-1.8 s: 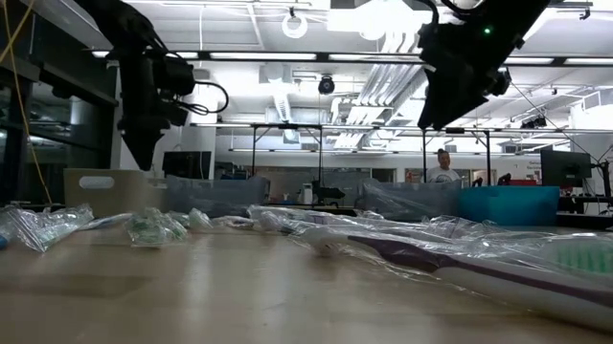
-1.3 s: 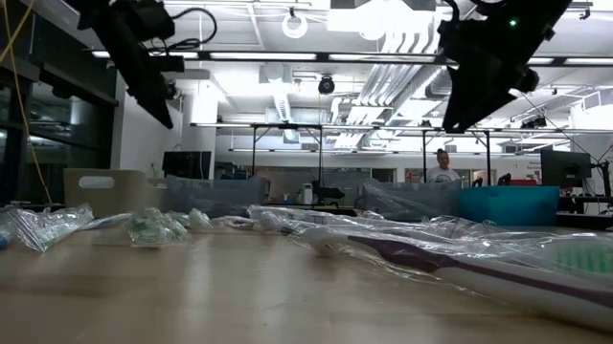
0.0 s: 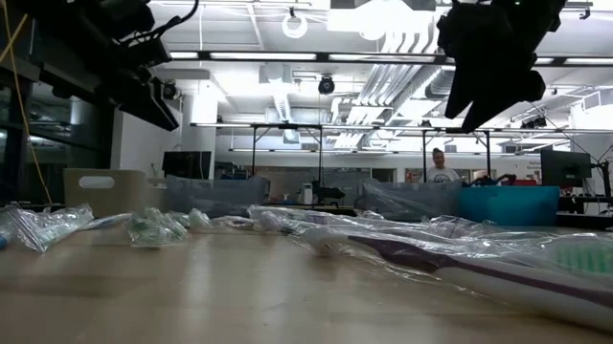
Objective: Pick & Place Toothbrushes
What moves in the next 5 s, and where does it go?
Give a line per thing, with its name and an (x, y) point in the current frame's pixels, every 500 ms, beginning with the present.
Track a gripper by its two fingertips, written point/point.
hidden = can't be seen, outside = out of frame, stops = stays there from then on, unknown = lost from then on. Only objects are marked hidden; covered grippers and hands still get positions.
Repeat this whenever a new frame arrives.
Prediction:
wrapped dark purple toothbrush: (431, 225) (431, 225) (431, 225) (431, 225) (431, 225) (431, 225) (431, 225) (440, 224) (439, 187) (388, 141) (325, 96)
robot's left gripper: (175, 126)/(171, 128) (175, 123)/(170, 124) (167, 107)/(161, 107) (165, 104)/(158, 103) (163, 105)/(157, 105) (162, 106)/(156, 106) (162, 106)/(156, 106) (162, 106)/(156, 105) (163, 106)/(156, 106) (193, 97)/(186, 93) (228, 74)/(219, 65)
robot's right gripper: (450, 119)/(464, 132) (439, 141)/(456, 157) (419, 159)/(442, 175) (423, 190)/(440, 200) (427, 222)/(444, 227) (424, 215)/(439, 213) (454, 229)/(468, 222) (470, 234)/(473, 232) (444, 187)/(444, 187) (344, 118)/(344, 118) (293, 77)/(293, 77)

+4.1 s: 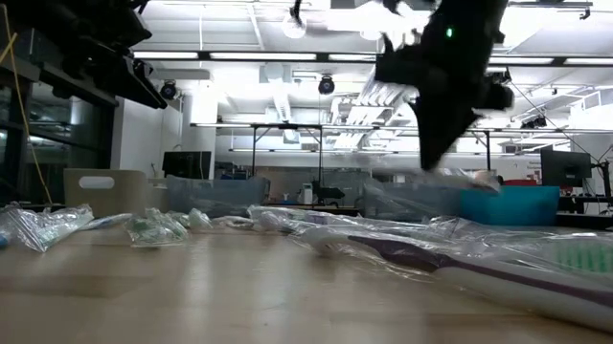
wrapped dark purple toothbrush: (439, 178) (375, 132) (312, 87) (274, 59) (276, 59) (268, 75) (261, 90) (227, 138) (216, 161) (215, 179) hidden
robot's left gripper: (164, 107)/(157, 106) (201, 96)/(194, 91) (235, 68)/(227, 59) (258, 55)/(251, 44) (276, 43)/(270, 32) (275, 42)/(274, 40) (263, 78)/(262, 77) (233, 125)/(232, 126) (225, 158)/(224, 159) (224, 169)/(217, 176) (225, 155)/(219, 163)
robot's right gripper: (429, 169)/(429, 169) (330, 116)/(330, 116) (289, 72)/(289, 72) (282, 61)/(282, 61) (281, 65)/(281, 65) (282, 70)/(282, 70) (302, 71)/(310, 76) (309, 61)/(318, 69) (314, 73)/(322, 80) (317, 80)/(325, 86) (327, 100)/(336, 106)

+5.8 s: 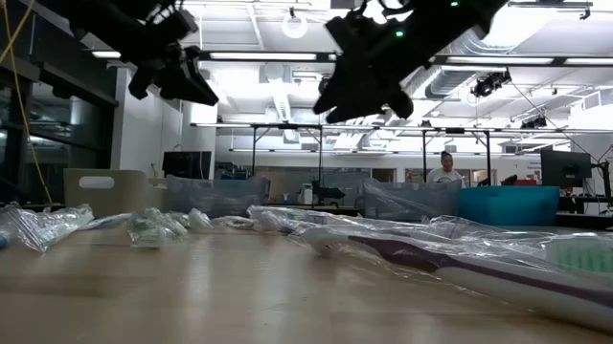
wrapped blue and white toothbrush: (333, 219) (333, 219) (333, 219) (333, 219) (317, 159) (303, 106) (292, 96) (290, 97) (270, 113) (223, 128) (152, 138)
robot's left gripper: (216, 101)/(213, 104) (207, 83)/(205, 85) (206, 84)/(204, 87) (206, 85)/(204, 87) (209, 88)/(207, 90) (241, 91)/(233, 102) (271, 79)/(260, 108) (280, 95)/(272, 115) (271, 110)/(270, 112) (203, 127)/(203, 129) (143, 147)/(143, 148)
robot's right gripper: (316, 115)/(327, 123) (321, 175)/(338, 181) (332, 223)/(350, 222) (348, 230)/(353, 229) (338, 181)/(339, 181) (319, 111)/(319, 111) (305, 97)/(305, 97) (303, 94)/(303, 94) (305, 93)/(309, 99) (347, 80)/(354, 90) (360, 92)/(367, 99)

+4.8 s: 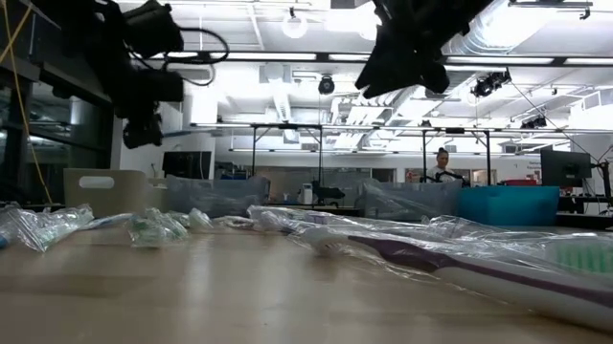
wrapped blue and white toothbrush: (170, 135) (125, 142) (129, 153) (128, 161) (116, 173) hidden hidden hidden hidden hidden hidden
wrapped light blue toothbrush: (276, 223) (276, 223) (276, 223) (276, 223) (276, 223) (276, 223) (276, 223) (276, 223) (276, 223) (264, 225) (249, 228)
robot's left gripper: (158, 139)/(158, 140) (124, 147)/(124, 147) (117, 156)/(118, 157) (117, 165)/(118, 166) (109, 169)/(111, 170) (113, 162)/(120, 168) (167, 126)/(168, 131) (177, 115)/(173, 120) (171, 129)/(166, 134) stops
robot's right gripper: (357, 89)/(364, 96) (371, 103)/(377, 109) (383, 103)/(390, 107) (416, 106)/(424, 110) (425, 95)/(433, 100) (428, 97)/(435, 102) (451, 107)/(456, 114) (461, 116)/(464, 133) (427, 167)/(432, 181) (399, 231)/(407, 229) (404, 242)/(407, 236)

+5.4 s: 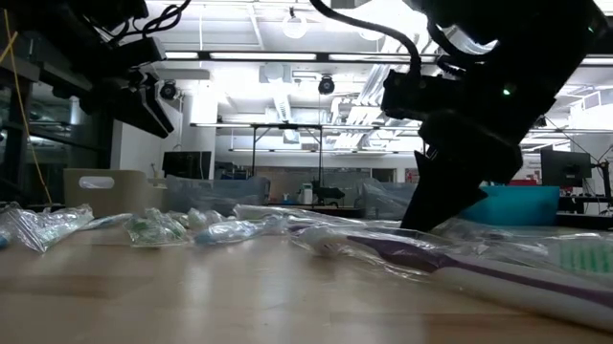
wrapped purple and white toothbrush: (385, 234) (408, 131) (383, 109) (361, 93) (329, 69) (303, 80) (295, 88) (256, 116) (224, 142) (221, 160) (221, 169)
robot's left gripper: (171, 129)/(166, 134) (184, 119)/(180, 123) (240, 113)/(239, 118) (284, 102)/(283, 101) (301, 69)/(300, 65) (301, 64)/(300, 61) (296, 73)/(296, 73) (250, 118)/(250, 119) (227, 134)/(227, 135) (224, 156)/(224, 156) (227, 167)/(226, 168)
robot's right gripper: (405, 236)/(405, 235) (425, 123)/(425, 124) (382, 121)/(383, 121) (363, 103)/(364, 103) (329, 75)/(329, 76) (308, 87)/(309, 87) (312, 86)/(318, 91) (323, 87)/(333, 95) (324, 92)/(334, 99) stops

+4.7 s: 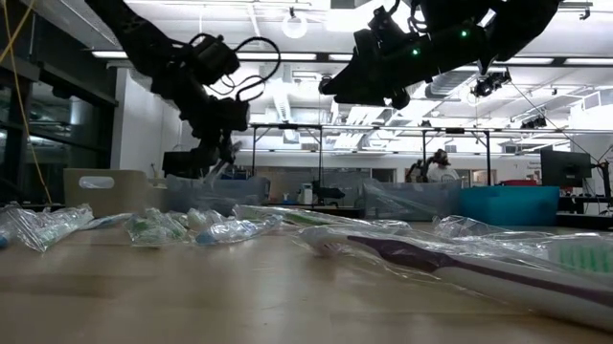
wrapped purple and white toothbrush: (220, 167) (221, 171) (221, 174) (227, 176) (233, 183) (234, 190) (234, 191) (234, 191) (233, 191) stops
robot's left gripper: (231, 159)/(231, 160) (229, 174)/(228, 175) (233, 168)/(229, 176) (236, 166)/(231, 176) (230, 175)/(224, 181) (228, 168)/(223, 173) (233, 163)/(229, 169) (241, 166)/(238, 172) (235, 182)/(234, 188) (233, 188)/(233, 194) (229, 160)/(228, 166)
robot's right gripper: (324, 91)/(334, 99) (324, 92)/(334, 100) (325, 97)/(335, 104) (325, 97)/(335, 104) (325, 99)/(336, 108) (332, 105)/(342, 114) (341, 111)/(350, 120) (341, 111)/(351, 122) (341, 111)/(351, 122) (341, 111)/(351, 122) (342, 113)/(353, 127)

